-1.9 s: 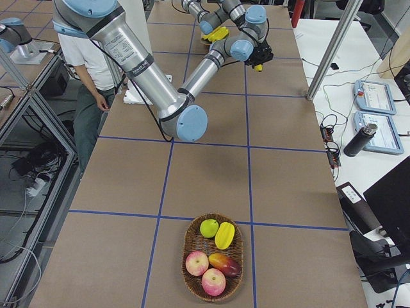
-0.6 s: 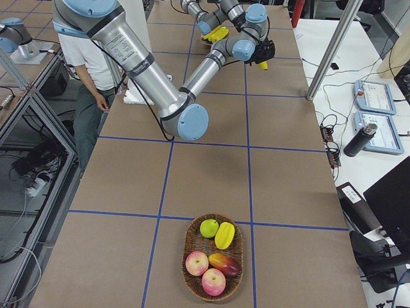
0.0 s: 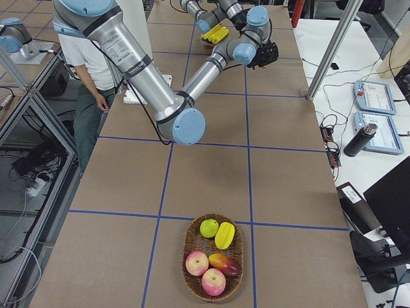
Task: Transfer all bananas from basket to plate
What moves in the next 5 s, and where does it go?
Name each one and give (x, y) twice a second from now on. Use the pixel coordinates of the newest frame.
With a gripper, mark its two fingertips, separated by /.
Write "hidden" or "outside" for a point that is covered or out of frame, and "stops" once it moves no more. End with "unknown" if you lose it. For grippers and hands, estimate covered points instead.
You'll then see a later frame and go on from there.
yellow banana: hidden hidden hidden (224, 22) (225, 17) (222, 19) (218, 22) (215, 25) (214, 28) (214, 31) (215, 33)
robot's left gripper: (255, 48)/(259, 44) (242, 37)/(245, 33) (229, 27)/(231, 24) (227, 17)/(229, 14) (226, 13)/(228, 11) (221, 15)/(222, 13) (217, 18)/(219, 17) (216, 21)/(218, 19) (216, 23)/(218, 22) (215, 26)/(217, 25) (212, 26)/(216, 23)
robot's right gripper: (270, 60)/(254, 68) (272, 73)/(256, 82) (273, 89)/(259, 101) (273, 101)/(260, 114) (274, 104)/(262, 118) (274, 104)/(262, 118) (274, 105)/(261, 118) (274, 104)/(261, 117) (272, 103)/(260, 117) stops

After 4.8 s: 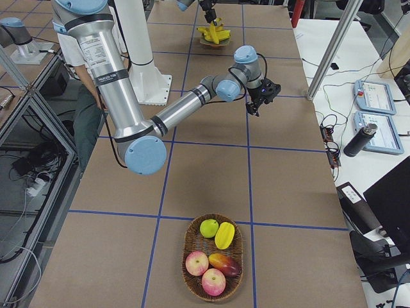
robot's left gripper: (214, 26)/(216, 25) (211, 25)/(215, 21) (212, 16)/(216, 12) (223, 10)/(224, 9) (238, 5)/(237, 9) (243, 2)/(240, 9) (241, 1)/(239, 6) (239, 2)/(237, 6) (237, 2)/(235, 6) (236, 2)/(233, 7) outside/(235, 1)
robot's right gripper: (270, 102)/(258, 115) (270, 102)/(257, 115) (266, 105)/(254, 119) (262, 121)/(253, 136) (250, 151)/(250, 168) (235, 179)/(241, 198) (231, 181)/(238, 201) (231, 179)/(237, 199) (231, 174)/(237, 194) stops

